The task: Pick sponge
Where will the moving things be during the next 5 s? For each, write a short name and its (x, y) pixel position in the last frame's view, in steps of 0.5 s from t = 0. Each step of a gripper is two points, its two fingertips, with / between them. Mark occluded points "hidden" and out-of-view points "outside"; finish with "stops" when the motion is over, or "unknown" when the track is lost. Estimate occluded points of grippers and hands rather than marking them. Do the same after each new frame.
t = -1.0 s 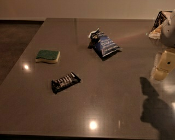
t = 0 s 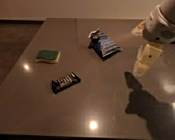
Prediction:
green and yellow sponge: (48, 57) (48, 57) (48, 57) (48, 57) (48, 57) (48, 57) (48, 57) (48, 56) (48, 55) (47, 47) (45, 39)
robot gripper: (137, 75)/(132, 33) (111, 68)/(109, 31) (87, 64)/(88, 33) (69, 62)/(72, 34) (52, 63)/(56, 39) (47, 66)/(51, 43) (48, 68)/(51, 46) (49, 66)/(52, 49) (51, 60)/(53, 51) (52, 53)/(54, 44) (53, 46)/(55, 37)

